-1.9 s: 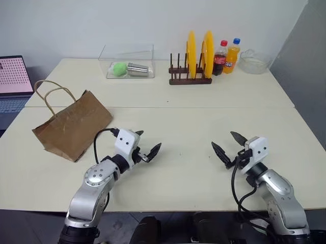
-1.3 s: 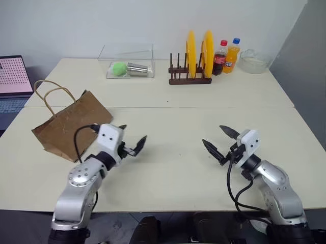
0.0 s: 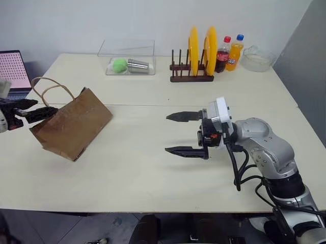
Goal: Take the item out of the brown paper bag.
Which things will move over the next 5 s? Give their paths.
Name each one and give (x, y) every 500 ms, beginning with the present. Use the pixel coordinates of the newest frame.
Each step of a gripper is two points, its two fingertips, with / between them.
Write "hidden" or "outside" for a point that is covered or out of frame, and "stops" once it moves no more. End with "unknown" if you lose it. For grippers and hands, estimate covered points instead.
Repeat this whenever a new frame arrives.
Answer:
brown paper bag: (72, 124) (72, 124) (76, 120) (109, 110) (148, 108) (180, 107) stops
left gripper: (38, 102)/(59, 109) (62, 114)/(67, 117) (70, 109)/(72, 111) (103, 99)/(105, 101) (145, 98)/(147, 100) (179, 96)/(181, 99) (180, 89)/(182, 105) (180, 84)/(181, 105) (173, 67)/(175, 89) (154, 87)/(163, 107) (138, 110)/(153, 127)
right gripper: (166, 117)/(165, 149) (165, 119)/(164, 151) (169, 123)/(168, 155) (185, 128)/(178, 156) (204, 128)/(189, 150) (221, 128)/(198, 145) (218, 127)/(196, 145) (215, 122)/(193, 141) (214, 120)/(192, 140) (210, 97)/(192, 113) (203, 72)/(194, 82)

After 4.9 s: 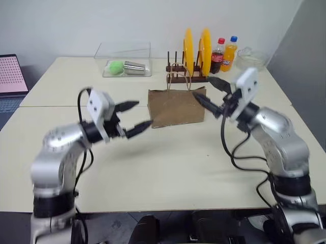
brown paper bag: (180, 107) (177, 108) (177, 111) (183, 125) (188, 137) (187, 137) (187, 137) (188, 129) (188, 122) (187, 119) (183, 116)
left gripper: (140, 102)/(153, 121) (138, 120)/(157, 136) (143, 134)/(160, 153) (148, 136)/(160, 160) (157, 138)/(164, 165) (185, 145)/(181, 171) (205, 164)/(198, 177) (203, 141)/(200, 150) (202, 119)/(201, 122) (199, 102)/(199, 104) (192, 77)/(193, 79)
right gripper: (206, 78)/(192, 92) (195, 75)/(193, 78) (190, 94)/(188, 97) (191, 107)/(189, 109) (196, 126)/(194, 131) (205, 156)/(200, 170) (214, 161)/(205, 177) (201, 159)/(195, 174) (188, 158)/(184, 172) (184, 162)/(183, 167) (184, 164)/(183, 167)

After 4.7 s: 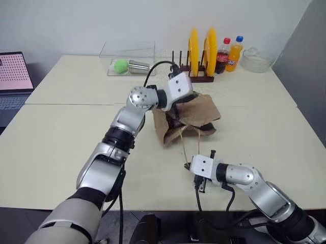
brown paper bag: (185, 118) (182, 114) (182, 110) (183, 114) (183, 114) (183, 117) (181, 119) (179, 115) (176, 112) stops
white jar with blue label: hidden (184, 119) (184, 119) (184, 119) (184, 120) (185, 122) (183, 125) (184, 113) (187, 88) (243, 99) (238, 118)
left gripper: (197, 94)/(198, 96) (188, 66)/(189, 68) (187, 54)/(188, 56) (192, 64)/(193, 66) (196, 62)/(196, 64) (198, 60)/(199, 63) (196, 62)/(197, 65) (189, 64)/(189, 67) (185, 66)/(186, 69) (183, 69)/(184, 71) (184, 69)/(184, 71)
right gripper: (184, 164)/(184, 166) (183, 164)/(183, 167) (184, 162)/(182, 167) (192, 154)/(189, 170) (184, 116)/(180, 132) (177, 116)/(178, 132) (180, 117)/(180, 133) (181, 105)/(180, 123) (186, 78)/(181, 106) (241, 91)/(232, 107) (238, 111)/(234, 126)

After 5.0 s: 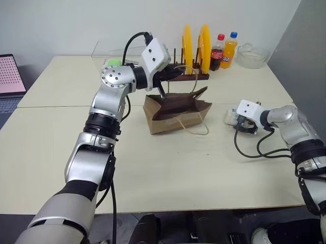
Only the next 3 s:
brown paper bag: (176, 111) (177, 111) (175, 109) (169, 105) (155, 102) (147, 97) (154, 96)
white jar with blue label: (238, 118) (241, 114) (242, 104) (243, 99) (245, 99) (243, 101) (243, 103)
left gripper: (184, 69)/(184, 71) (183, 70)/(184, 72) (175, 69)/(177, 76) (152, 65)/(161, 88) (131, 85)/(144, 101) (110, 95)/(129, 100) (126, 106)/(146, 116)
right gripper: (238, 111)/(234, 126) (251, 95)/(241, 116) (217, 110)/(201, 131) (205, 111)/(187, 129) (204, 110)/(185, 127) (204, 111)/(185, 128) (208, 113)/(188, 129)

